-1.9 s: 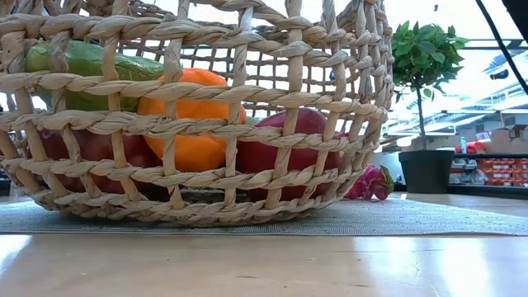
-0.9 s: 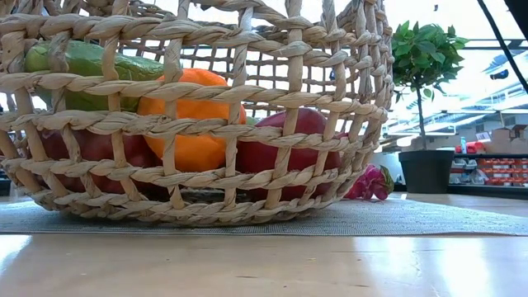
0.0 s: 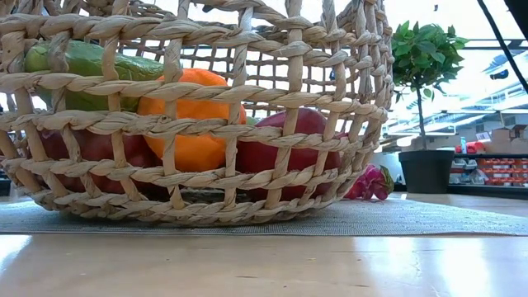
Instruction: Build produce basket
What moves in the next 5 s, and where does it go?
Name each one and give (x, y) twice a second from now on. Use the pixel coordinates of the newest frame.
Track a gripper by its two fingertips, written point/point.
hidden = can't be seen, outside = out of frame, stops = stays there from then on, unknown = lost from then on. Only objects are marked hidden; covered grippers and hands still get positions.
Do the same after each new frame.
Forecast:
right gripper: (202, 12)/(276, 0) (201, 12)/(276, 0) (201, 12)/(276, 0) (198, 16)/(274, 2) outside outside (266, 12)/(324, 20) (289, 40)/(339, 45) (328, 77)/(363, 81) (347, 112)/(375, 114) (345, 128)/(374, 129)

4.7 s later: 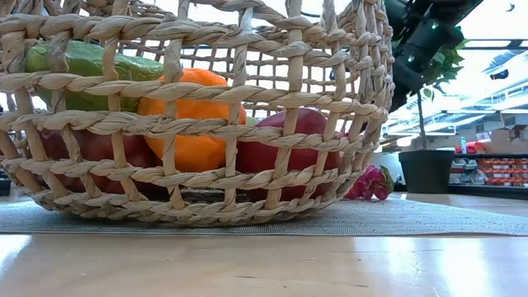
red apple: (342, 177) (342, 177) (342, 177) (341, 177) (338, 142) (339, 61) (346, 0) hidden hidden hidden hidden
right gripper: (347, 125)/(376, 125) (343, 130)/(372, 132) (342, 155)/(370, 157) (332, 185)/(353, 177) (326, 149)/(348, 141) (329, 65)/(352, 60) (336, 0)/(359, 1) outside outside outside outside

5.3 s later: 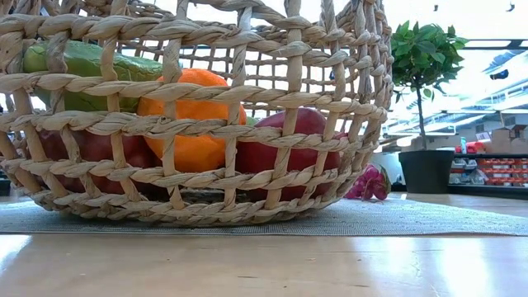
red apple: hidden hidden hidden (241, 8) (261, 50) (287, 102) (307, 144) stops
right gripper: outside outside outside (206, 0)/(276, 8) outside outside outside (436, 34)/(404, 0) (482, 68)/(432, 8) (502, 59)/(478, 29) (522, 55)/(496, 29)

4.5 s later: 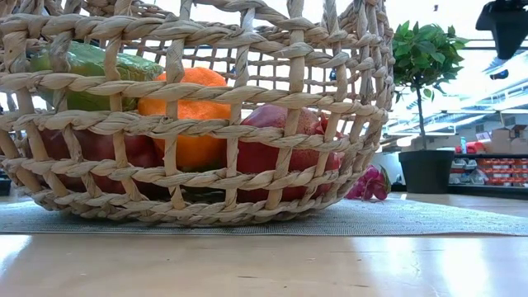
right gripper: (502, 59)/(478, 29) (522, 55)/(496, 29) (526, 70)/(522, 29) outside outside outside (526, 62)/(502, 48) outside outside outside outside

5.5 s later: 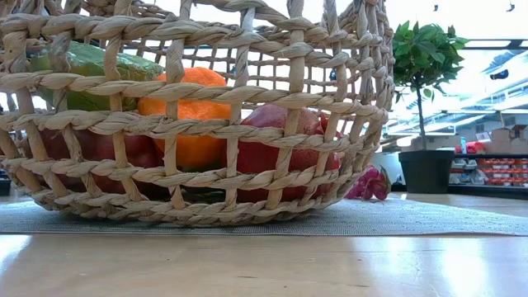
dark red apple: hidden hidden (198, 0) (193, 24) (209, 97) (213, 114) stops
right gripper: outside outside outside outside outside outside (356, 29)/(353, 68) (372, 34)/(364, 71) (392, 40)/(377, 73) (410, 46)/(389, 76) (418, 50)/(395, 83)

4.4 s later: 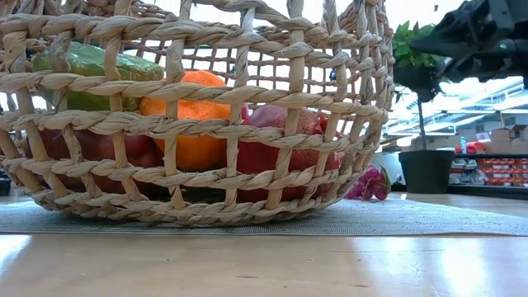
right gripper: (408, 45)/(388, 75) (416, 49)/(394, 81) (424, 54)/(400, 88) (428, 57)/(404, 91) stops

